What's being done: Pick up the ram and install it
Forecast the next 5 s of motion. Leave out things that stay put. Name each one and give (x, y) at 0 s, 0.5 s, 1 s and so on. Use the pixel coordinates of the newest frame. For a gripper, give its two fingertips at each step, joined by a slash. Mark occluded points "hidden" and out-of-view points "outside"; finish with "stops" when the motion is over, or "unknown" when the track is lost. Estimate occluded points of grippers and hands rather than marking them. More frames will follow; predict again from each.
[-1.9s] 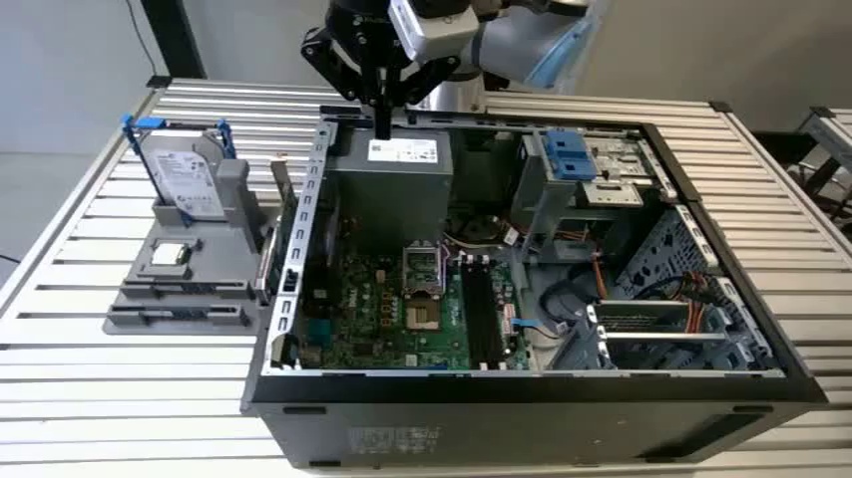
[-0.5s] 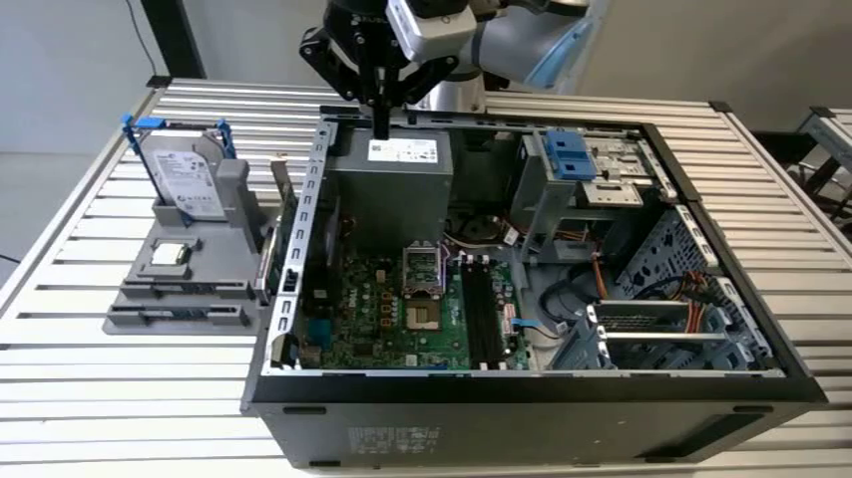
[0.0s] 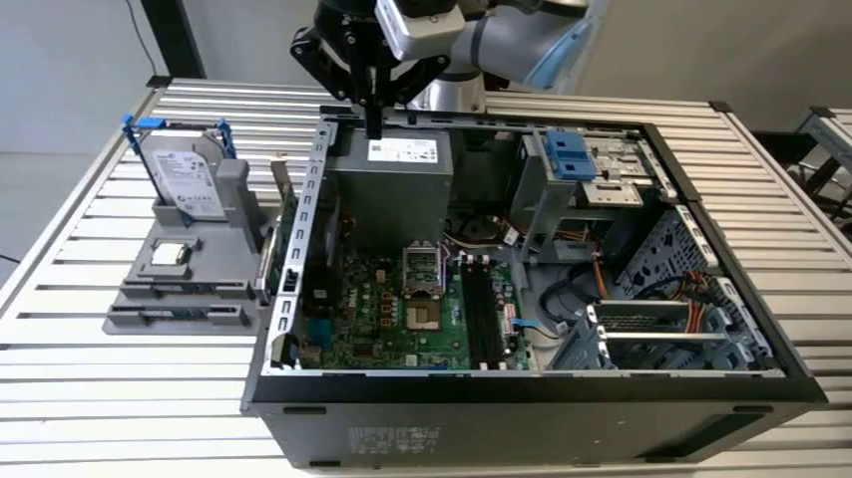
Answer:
gripper: (377, 134)/(377, 134) (366, 134)/(366, 134) (354, 133)/(354, 133) (341, 133)/(341, 133) (328, 133)/(328, 133) (313, 133)/(313, 133) (300, 133)/(300, 133) (284, 133)/(284, 133) (269, 133)/(269, 133) (252, 133)/(252, 133) (236, 133)/(236, 133)

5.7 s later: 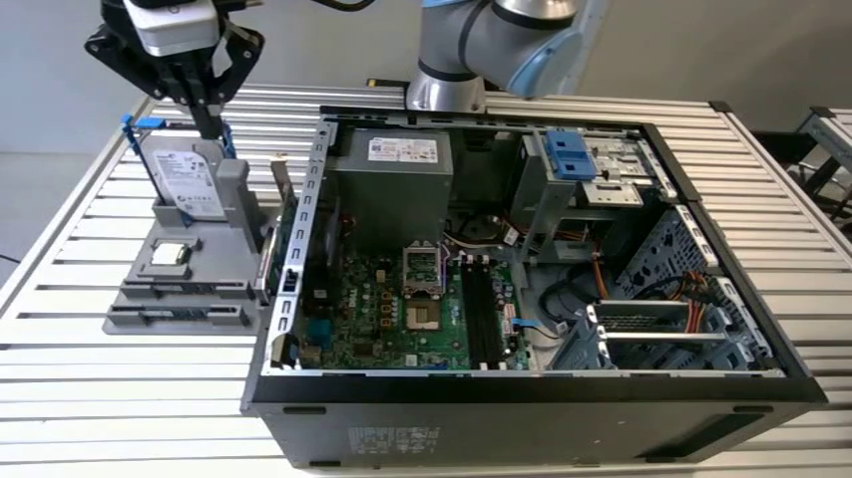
gripper: (215, 133)/(215, 133) (202, 133)/(202, 133) (188, 133)/(188, 133) (175, 133)/(175, 133) (163, 132)/(163, 132) (152, 132)/(152, 132) (142, 132)/(142, 132) (137, 132)/(137, 132) (135, 134)/(135, 134) (130, 144)/(130, 144) (124, 154)/(124, 154)

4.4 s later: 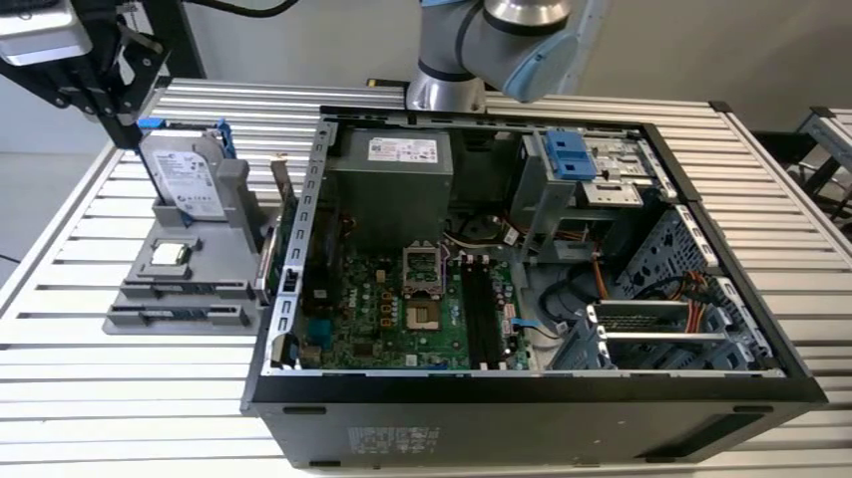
gripper: (132, 142)/(132, 142) (125, 152)/(125, 152) (117, 164)/(117, 164) (110, 175)/(110, 175) stops

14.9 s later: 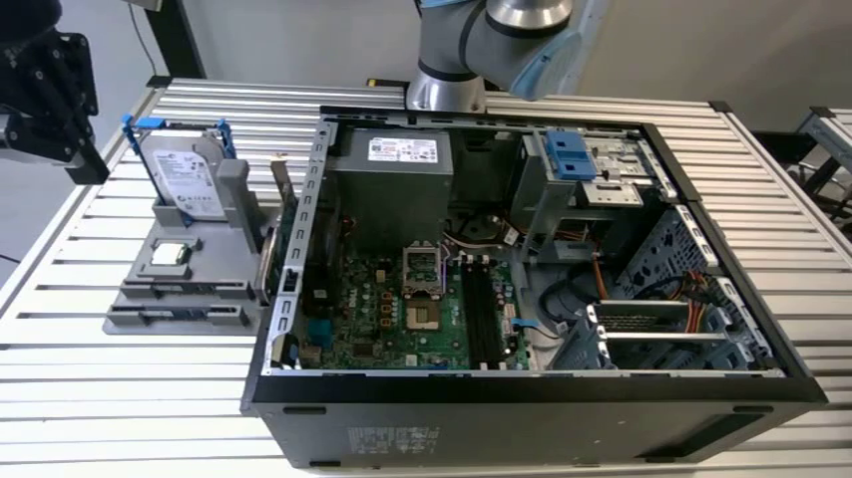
gripper: (94, 178)/(94, 178) (99, 182)/(99, 182) (104, 187)/(104, 187) (104, 188)/(104, 188) (115, 142)/(77, 216) (115, 142)/(77, 216) (115, 143)/(77, 217) (116, 144)/(78, 218) (119, 149)/(82, 223) (124, 156)/(88, 230) (131, 163)/(94, 236)

